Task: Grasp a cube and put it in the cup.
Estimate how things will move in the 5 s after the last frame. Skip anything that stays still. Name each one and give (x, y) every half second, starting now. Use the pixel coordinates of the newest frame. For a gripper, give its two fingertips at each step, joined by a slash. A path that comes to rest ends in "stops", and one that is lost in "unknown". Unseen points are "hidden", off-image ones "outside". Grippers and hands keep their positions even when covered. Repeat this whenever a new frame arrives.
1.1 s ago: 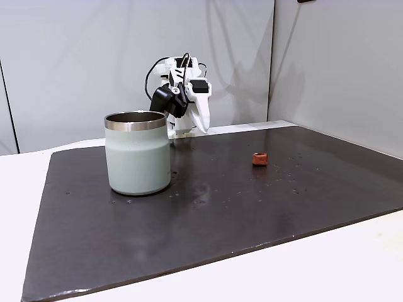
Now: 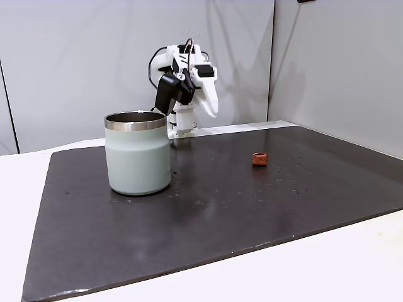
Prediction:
small red-brown cube: (260, 159) (260, 159) (260, 159) (260, 159) (260, 159) (260, 159) (260, 159) (260, 159) (258, 159) (254, 157) (260, 143)
gripper: (214, 120)/(214, 120) (234, 108)/(234, 108) (242, 123)/(242, 123) (253, 126)/(253, 126) (258, 131)/(258, 131) (254, 135)/(279, 136) (252, 145)/(277, 148) (252, 158)/(276, 163) (251, 162)/(272, 166) (253, 161)/(261, 163) (259, 149)/(268, 150)

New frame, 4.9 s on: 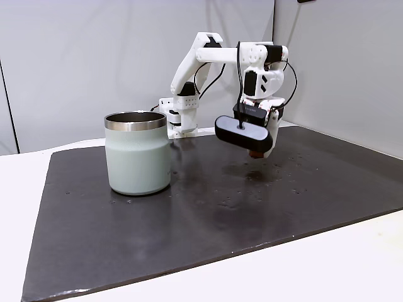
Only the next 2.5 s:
small red-brown cube: (257, 152) (271, 106) (262, 68) (180, 52) (125, 68) (121, 93)
gripper: (256, 155)/(264, 157) (268, 114)/(276, 113) (259, 77)/(267, 73) (176, 53)/(179, 45) (117, 86)/(118, 81) (115, 101)/(118, 98)

